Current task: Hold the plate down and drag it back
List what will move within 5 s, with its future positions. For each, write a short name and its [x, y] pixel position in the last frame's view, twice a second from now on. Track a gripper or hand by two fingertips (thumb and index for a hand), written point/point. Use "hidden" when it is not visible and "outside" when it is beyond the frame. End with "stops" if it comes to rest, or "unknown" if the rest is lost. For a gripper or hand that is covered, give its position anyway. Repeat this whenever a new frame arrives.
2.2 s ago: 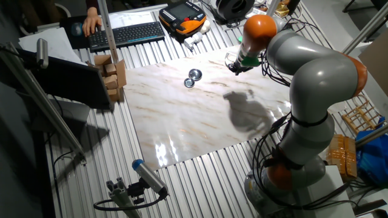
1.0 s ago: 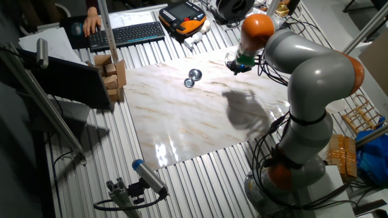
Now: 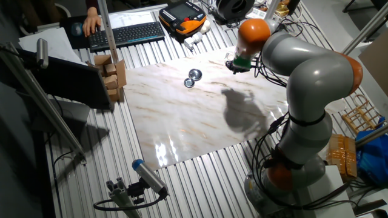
gripper: [233, 73]/[233, 73] [232, 71]/[232, 71] [234, 66]/[234, 66] [235, 64]/[235, 64] stops

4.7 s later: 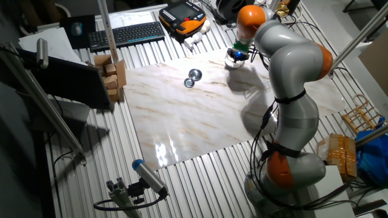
gripper: [234, 62]/[234, 62] [233, 62]/[233, 62] [231, 63]/[231, 63] [231, 64]/[231, 64] [230, 64]/[230, 64] [230, 65]/[230, 65] [229, 66]/[229, 66] [227, 67]/[227, 67] [226, 68]/[226, 68] stops

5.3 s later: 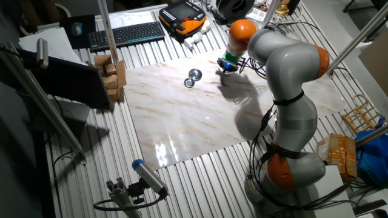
small white round plate: [228, 67] [226, 69] [224, 70] [224, 70] [224, 70] [224, 71] [223, 71] [223, 71] [222, 73] [221, 74] [219, 76]
gripper: [223, 72]/[223, 72] [221, 74]/[221, 74] [219, 75]/[219, 75] [220, 75]/[220, 75] [219, 75]/[219, 75] [219, 75]/[219, 75] [220, 74]/[220, 74] [220, 74]/[220, 74] [218, 76]/[218, 76] [215, 77]/[215, 77] [213, 79]/[213, 79]

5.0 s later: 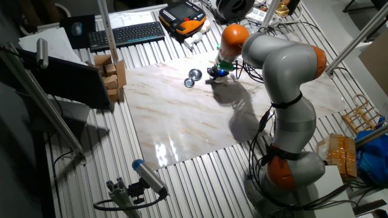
small white round plate: [219, 76] [217, 77] [215, 78] [213, 79] [211, 81] [209, 82] [207, 83] [205, 84] stops
gripper: [213, 79]/[213, 79] [212, 79]/[212, 79] [209, 80]/[209, 80] [207, 81]/[207, 81] [205, 83]/[205, 83] [203, 84]/[203, 84] [201, 86]/[201, 86] [199, 87]/[199, 87] [199, 88]/[199, 88] [200, 85]/[200, 85] [206, 78]/[206, 78]

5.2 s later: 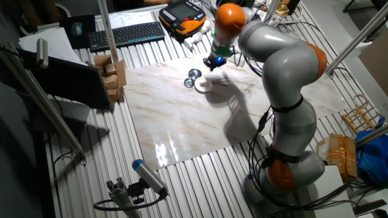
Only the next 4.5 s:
human hand on the right: outside [131, 10]/[138, 9] [130, 10]/[137, 9] [131, 10]/[138, 9] [132, 9]/[141, 8] [137, 18]/[145, 18] [142, 25]/[149, 26] stops
gripper: [209, 73]/[209, 73] [215, 66]/[215, 66] [215, 66]/[215, 66] [215, 66]/[215, 66] [217, 66]/[217, 66] [219, 66]/[219, 66] stops

